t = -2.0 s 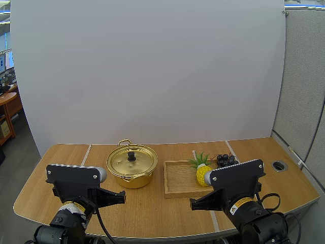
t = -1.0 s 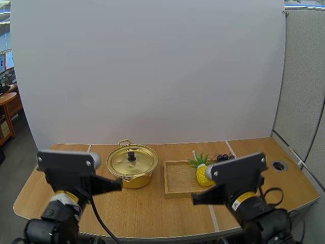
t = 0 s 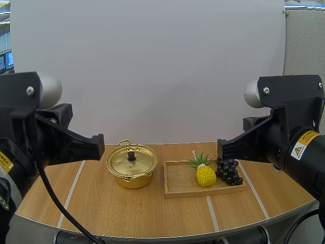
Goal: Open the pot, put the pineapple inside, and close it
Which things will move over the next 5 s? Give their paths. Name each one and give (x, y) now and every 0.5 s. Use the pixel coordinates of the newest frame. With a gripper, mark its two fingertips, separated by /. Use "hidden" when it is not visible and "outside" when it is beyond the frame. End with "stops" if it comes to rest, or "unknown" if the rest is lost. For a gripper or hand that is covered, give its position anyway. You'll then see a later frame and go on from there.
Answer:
gold pot lid with black knob: (132, 160) (132, 160) (132, 160) (132, 160) (132, 160) (132, 160) (132, 160) (132, 160) (128, 120) (124, 81) (120, 41)
robot's left gripper: (69, 110)/(69, 110) (81, 114)/(89, 115) (80, 117)/(111, 125) (107, 122)/(130, 134) (116, 133)/(134, 142) (123, 145)/(139, 154) (125, 150)/(140, 159) (125, 151)/(140, 159) (132, 156)/(137, 159) (130, 143)/(136, 146) (119, 46)/(127, 50)
robot's right gripper: (247, 125)/(247, 125) (231, 132)/(251, 128) (223, 131)/(257, 125) stops

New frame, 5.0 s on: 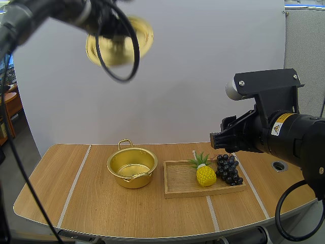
yellow toy pineapple: (204, 171) (204, 171) (204, 171) (204, 171) (204, 171) (204, 171) (204, 171) (203, 170) (188, 127) (163, 127) (136, 140)
robot's left gripper: (119, 46)/(127, 50) outside outside stops
robot's right gripper: (223, 130)/(257, 124) (222, 132)/(255, 126) (205, 152)/(232, 148) (197, 162)/(221, 158) (196, 169)/(218, 165) (195, 173)/(217, 168) (194, 180)/(215, 174) (194, 183)/(212, 178) (180, 134)/(200, 128) (135, 129)/(155, 119) (129, 148)/(147, 138)

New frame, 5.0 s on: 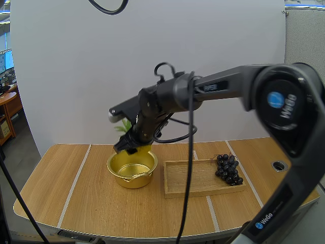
yellow toy pineapple: (136, 140) (135, 161) (135, 164) (134, 167) stops
robot's right gripper: (129, 148)/(147, 138) (130, 172)/(146, 162) (129, 177)/(144, 167) (127, 174)/(144, 163) (126, 132)/(147, 121) (145, 108)/(172, 96) (174, 125)/(202, 111) (189, 151)/(207, 143) (204, 155)/(204, 155) (207, 157)/(207, 157) (207, 170)/(207, 170)

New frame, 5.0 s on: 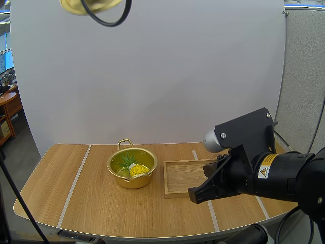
gold pot lid with black knob: (91, 0) (108, 49) (117, 87) (123, 121) (126, 136) (129, 150) (130, 157) (131, 160) stops
robot's left gripper: outside (104, 36)/(113, 40) (117, 86)/(125, 90) (123, 111)/(130, 115) (132, 132)/(138, 135) (130, 144)/(136, 147) (132, 153)/(137, 156) (132, 154)/(138, 158) (128, 153)/(143, 161) (125, 121)/(141, 133) (116, 94)/(137, 117)

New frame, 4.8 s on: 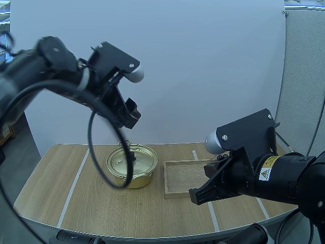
robot's left gripper: (120, 100)/(139, 117) (108, 91)/(135, 117) (109, 102)/(110, 103) (109, 129)/(109, 129) (101, 122)/(101, 122) (93, 121)/(93, 121) (95, 153)/(95, 153) (106, 172)/(106, 172) (101, 174)/(102, 174) (101, 178)/(101, 178) (100, 178)/(101, 178)
robot's right gripper: (208, 171)/(208, 171) (208, 171)/(208, 171) (208, 170)/(208, 170) (216, 158)/(216, 158) (224, 130)/(224, 130) (220, 134)/(220, 134) (214, 164)/(214, 164) (215, 176)/(215, 176) (216, 184)/(216, 184) stops

